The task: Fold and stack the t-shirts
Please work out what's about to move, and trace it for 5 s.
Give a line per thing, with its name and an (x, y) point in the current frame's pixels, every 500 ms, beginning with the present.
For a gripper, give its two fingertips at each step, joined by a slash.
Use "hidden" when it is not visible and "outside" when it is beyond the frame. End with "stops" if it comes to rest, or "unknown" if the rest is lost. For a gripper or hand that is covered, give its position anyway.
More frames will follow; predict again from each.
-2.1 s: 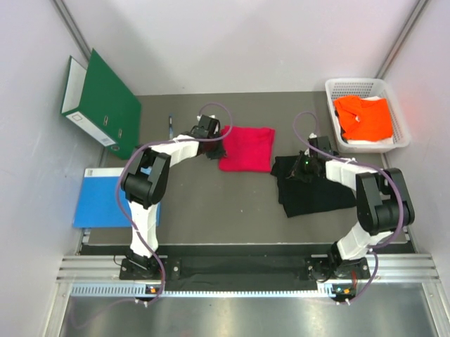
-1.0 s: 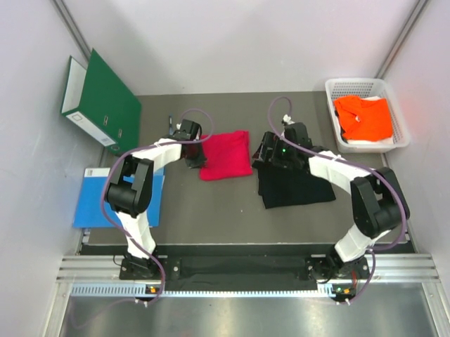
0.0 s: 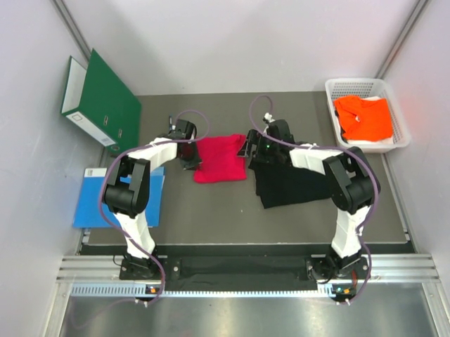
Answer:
red folded t-shirt: (220, 159) (220, 159) (220, 159) (218, 160) (227, 167) (264, 166) (283, 164) (287, 167) (293, 169) (306, 170) (307, 171)
robot's left gripper: (199, 169)/(199, 169) (199, 169)/(199, 169) (199, 169)/(199, 169) (195, 171)/(202, 169) (178, 180)/(199, 173) (178, 184)/(199, 177) (178, 184)/(199, 177) (178, 184)/(199, 177) (179, 184)/(200, 177) (186, 182)/(207, 176) (234, 191)/(254, 192)
robot's right gripper: (237, 155)/(253, 159) (234, 153)/(250, 156) (229, 156)/(245, 158) (228, 160)/(229, 160) (235, 159)/(236, 159) (276, 159)/(277, 159) (300, 159)/(301, 159) (304, 170)/(305, 170) (310, 170)/(313, 169) (317, 169)/(339, 165) (312, 162)/(323, 161)

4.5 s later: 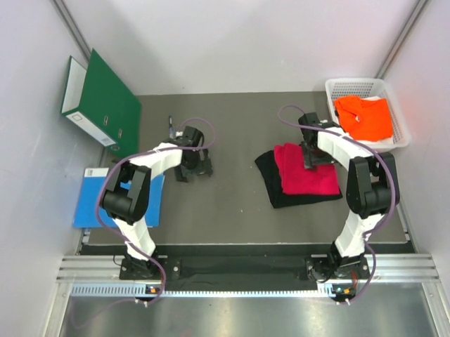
robot's left gripper: (189, 181)/(210, 176) (236, 191)/(256, 192) (255, 177)/(274, 177) (267, 177)/(276, 177) (273, 179)/(273, 179) (252, 173)/(262, 173) (261, 178)/(261, 178) (273, 184)/(273, 184) (274, 175)/(274, 175) (254, 158)/(254, 158) (259, 167)/(259, 167)
robot's right gripper: (317, 169)/(341, 165) (313, 162)/(318, 161) (301, 176)/(301, 176) stops

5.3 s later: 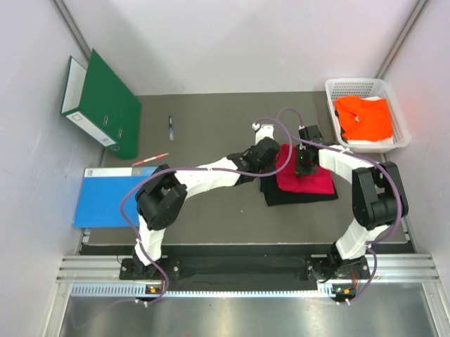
robot's left gripper: (272, 163)/(272, 163) (275, 167)/(275, 167) (274, 165)/(274, 165) (246, 161)/(246, 161) (258, 176)/(277, 178) (268, 183)/(283, 185) (278, 183)/(279, 183) (273, 173)/(282, 174) (274, 179)/(283, 180) (279, 178)/(279, 178) (280, 174)/(281, 174)
robot's right gripper: (299, 175)/(299, 175) (299, 175)/(299, 175) (299, 175)/(299, 175) (299, 175)/(299, 175) (299, 175)/(299, 175) (299, 175)/(299, 175) (299, 175)/(299, 175) (299, 175)/(299, 175) (299, 175)/(299, 175) (292, 172)/(304, 173) (291, 169)/(312, 172)

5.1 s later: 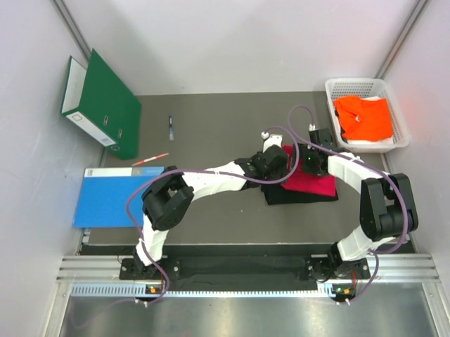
red folded t-shirt: (307, 171) (308, 171) (308, 171) (307, 171) (304, 170) (301, 170) (301, 171) (308, 174) (314, 176) stops
black folded t-shirt: (296, 175) (296, 175) (296, 175) (296, 175) (296, 175) (296, 175) (297, 175) (303, 177) (309, 178) stops
robot's left gripper: (271, 174)/(285, 176) (269, 167)/(284, 169) (278, 169)/(290, 170) (282, 171)/(282, 171) (278, 165)/(278, 165) (260, 177)/(281, 178) (249, 167)/(272, 167) (235, 164)/(258, 163) (229, 160)/(252, 159) (225, 160)/(248, 158) (215, 157)/(238, 154)
robot's right gripper: (293, 170)/(314, 173) (294, 170)/(315, 174) (313, 156)/(336, 162) (314, 155)/(338, 161) (313, 157)/(336, 163) (309, 163)/(332, 168) (311, 172)/(333, 177) (320, 178)/(321, 178) (327, 177)/(352, 185) (307, 157)/(307, 157) (271, 158)/(271, 158)

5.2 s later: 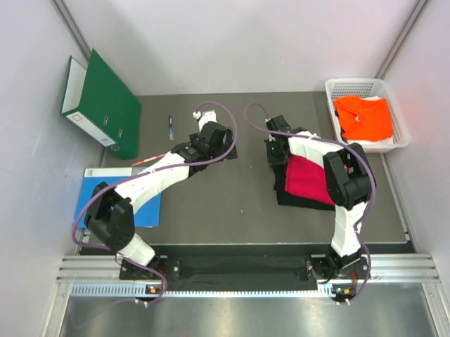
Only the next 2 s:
red folded t-shirt: (316, 177) (323, 181) (359, 190) (370, 192) (370, 192)
black folded t-shirt: (311, 179) (319, 183) (353, 194) (363, 196) (361, 196)
robot's left gripper: (210, 155)/(233, 151) (210, 156)/(232, 152) (211, 156)/(234, 152) (209, 156)/(232, 152) (199, 155)/(222, 154)
robot's right gripper: (271, 166)/(271, 166) (288, 175)/(288, 175) (326, 190)/(326, 190) (327, 180)/(340, 182) (296, 147)/(321, 148)

